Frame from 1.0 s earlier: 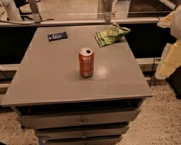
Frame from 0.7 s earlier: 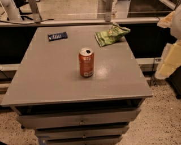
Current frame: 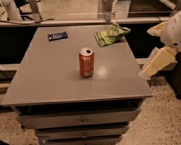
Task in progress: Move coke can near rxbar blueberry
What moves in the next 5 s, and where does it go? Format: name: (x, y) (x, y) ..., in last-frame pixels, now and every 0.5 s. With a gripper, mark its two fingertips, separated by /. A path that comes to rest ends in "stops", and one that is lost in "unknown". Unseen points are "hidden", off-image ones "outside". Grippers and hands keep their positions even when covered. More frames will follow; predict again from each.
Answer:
red coke can: (87, 63) (87, 63) (87, 63) (87, 63) (86, 63) (85, 63) (83, 64) (85, 58) (85, 56) (80, 42) (76, 29)
white gripper with yellow fingers: (142, 75)/(148, 31) (121, 75)/(132, 35) (101, 77)/(113, 39) (87, 79)/(99, 43) (79, 79)/(92, 48) (76, 75)/(87, 52) (76, 69)/(84, 56) (78, 63)/(86, 50) (78, 60)/(85, 47) (74, 46)/(81, 35) (69, 31)/(77, 22)

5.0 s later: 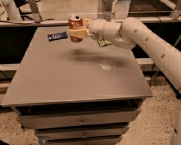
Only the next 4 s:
red coke can: (76, 29) (72, 26) (71, 27) (71, 29) (71, 30) stops
white gripper with yellow fingers: (69, 31)/(77, 22) (65, 28)/(73, 19) (65, 29)/(72, 21) (65, 31)/(72, 23) (65, 31)/(72, 24) (65, 32)/(72, 25) (64, 35)/(73, 25) (68, 40)/(82, 24) (76, 48)/(92, 27)

